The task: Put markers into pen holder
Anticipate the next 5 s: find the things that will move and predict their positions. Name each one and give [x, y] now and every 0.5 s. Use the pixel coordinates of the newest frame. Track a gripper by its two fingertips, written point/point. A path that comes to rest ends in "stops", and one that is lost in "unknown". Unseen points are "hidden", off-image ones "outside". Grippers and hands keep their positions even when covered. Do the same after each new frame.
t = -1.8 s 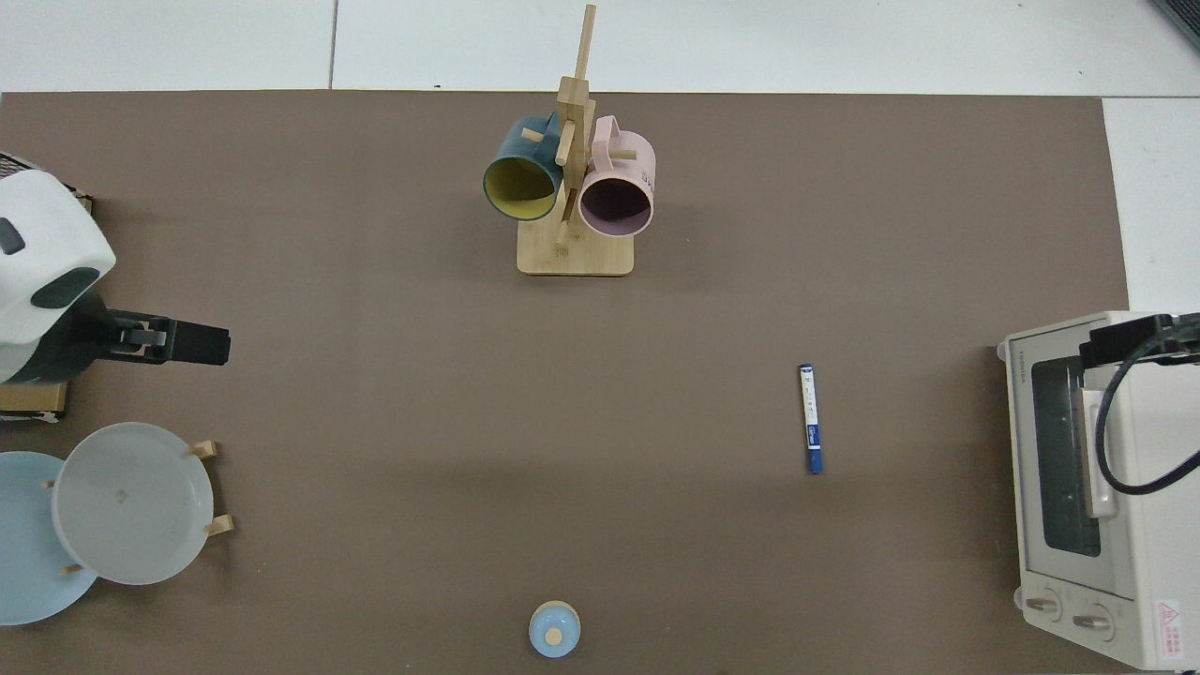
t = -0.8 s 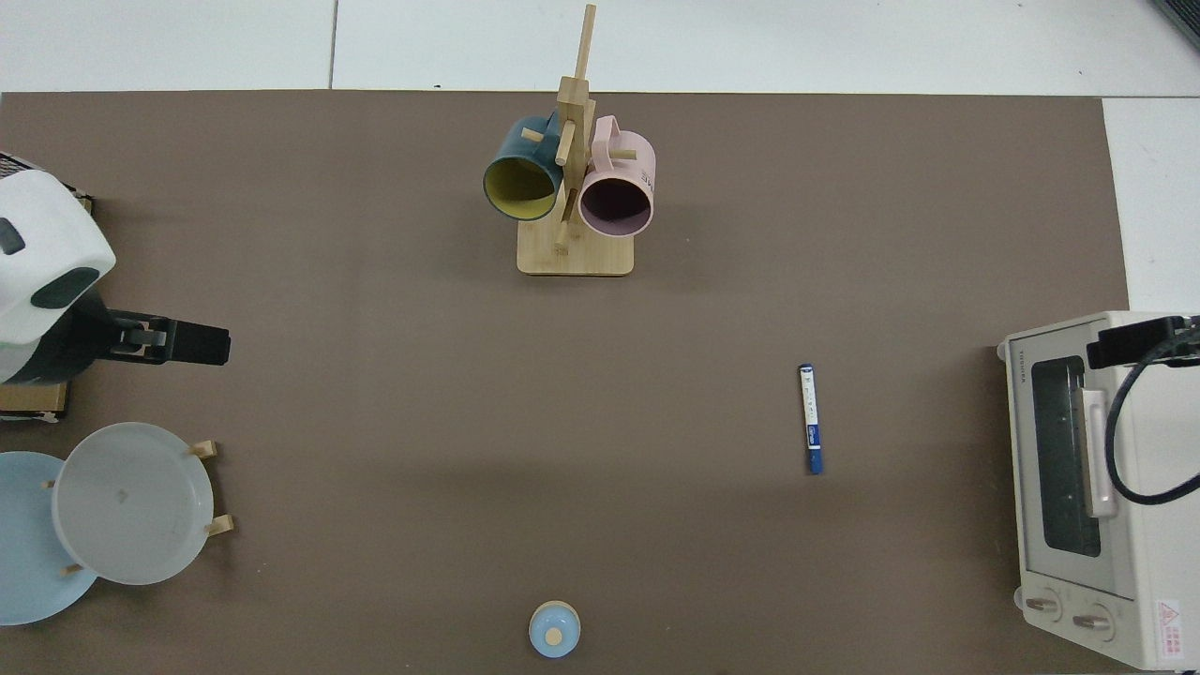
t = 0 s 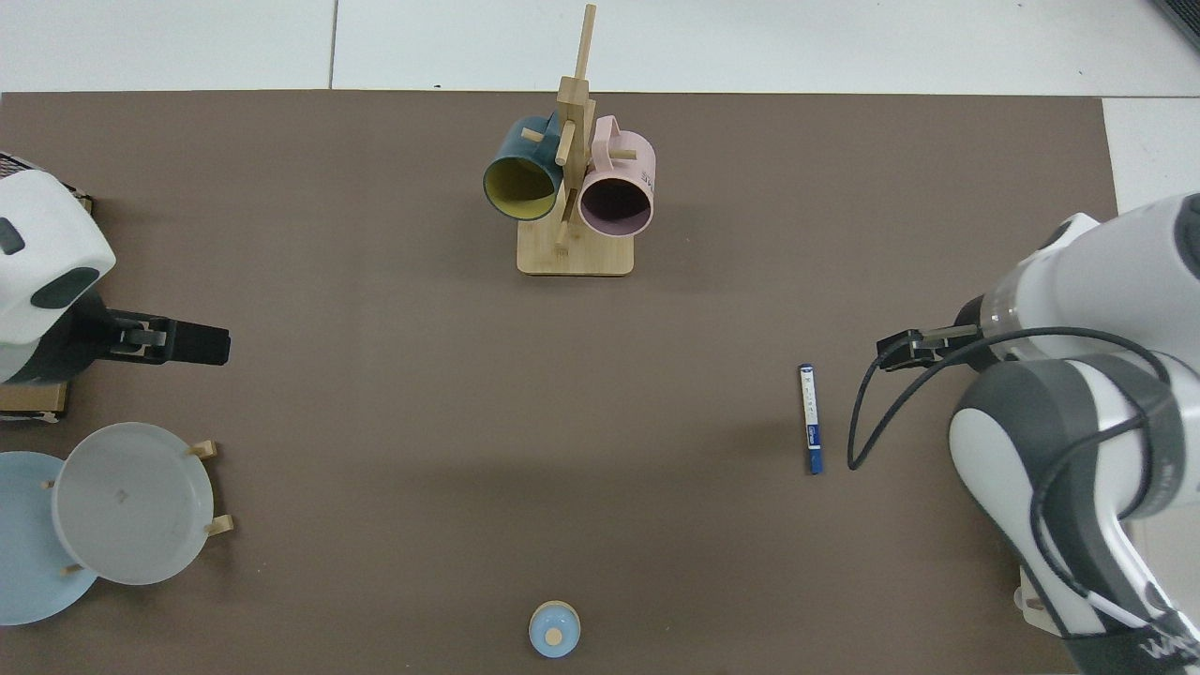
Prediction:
blue and white marker: [810, 418] [810, 418] [810, 418] [810, 418] [808, 418] [804, 406] [811, 378] [827, 363] [774, 370] [665, 383] [583, 400]
robot's left gripper: [220, 349]/[114, 340] [219, 349]/[114, 340] [217, 349]/[112, 340] [217, 349]/[111, 340] [217, 349]/[111, 340] [217, 349]/[111, 340] [216, 349]/[111, 340] [282, 353]/[179, 331] [399, 412]/[319, 355] [440, 491]/[391, 408] [488, 505]/[439, 416]
robot's right gripper: [968, 361]/[884, 367] [884, 373]/[813, 375] [843, 382]/[778, 380] [839, 391]/[778, 387] [817, 393]/[789, 390] [811, 382]/[799, 379] [823, 345]/[811, 340] [852, 330]/[839, 323] [804, 327]/[791, 318] [686, 362]/[674, 350] [618, 378]/[608, 364]

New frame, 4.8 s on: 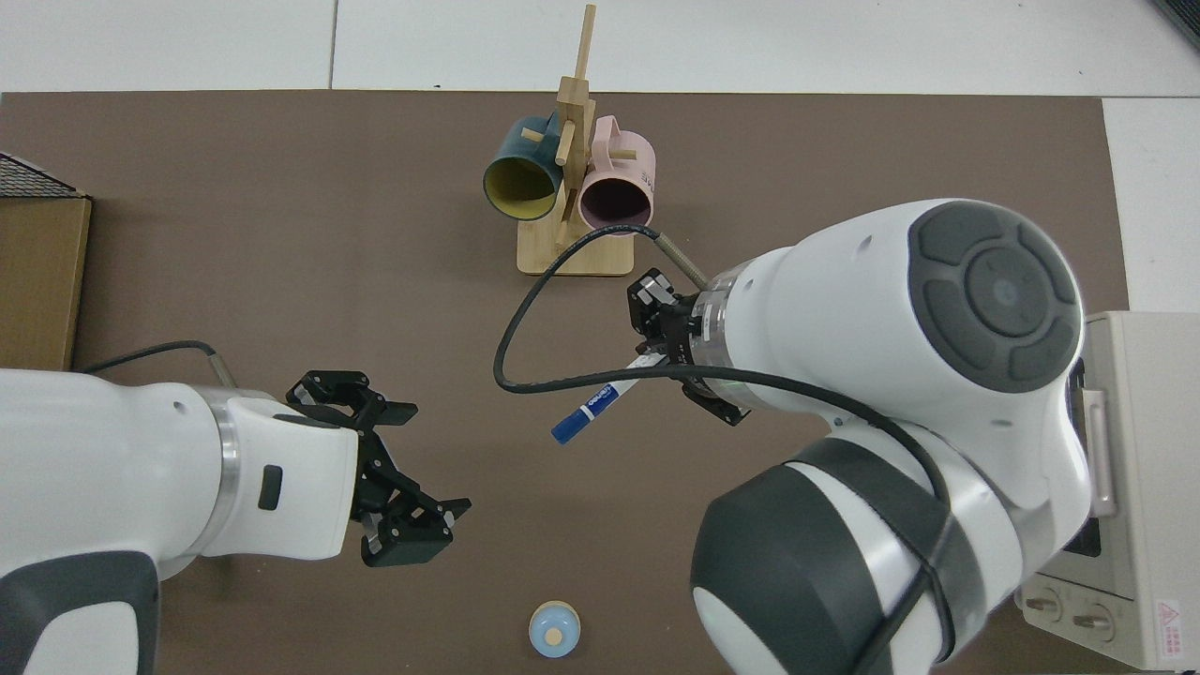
blue and white marker: [615, 390] [541, 413] [534, 414] [531, 414] [529, 417] [524, 434] [369, 442] [113, 424] hidden hidden hidden
robot's left gripper: [463, 504]/[415, 417] [504, 504]/[455, 417] [507, 495]/[472, 432] [493, 468]/[483, 451] [492, 469]/[483, 452] [489, 483]/[479, 466] [314, 496]/[304, 480] outside outside outside outside
robot's right gripper: [652, 367]/[642, 353] [582, 391]/[571, 377] [578, 393]/[568, 378] [575, 391]/[565, 377] [575, 392]/[564, 377] [596, 419]/[544, 345] [669, 403]/[602, 331] [915, 325]/[823, 292] [1067, 295]/[970, 289] [1096, 362]/[997, 357] [1111, 358]/[1012, 351]

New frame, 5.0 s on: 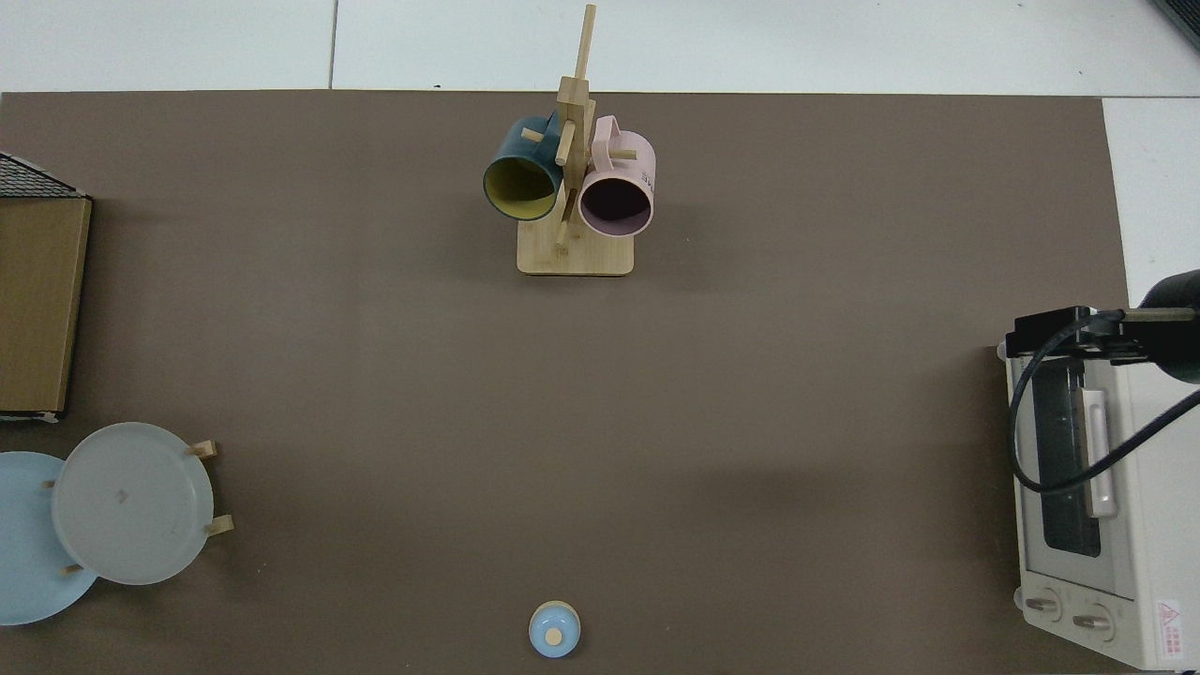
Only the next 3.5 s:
robot's left gripper: outside outside outside outside outside [88, 349]/[32, 269] [210, 334]/[120, 290] [226, 307]/[118, 290]

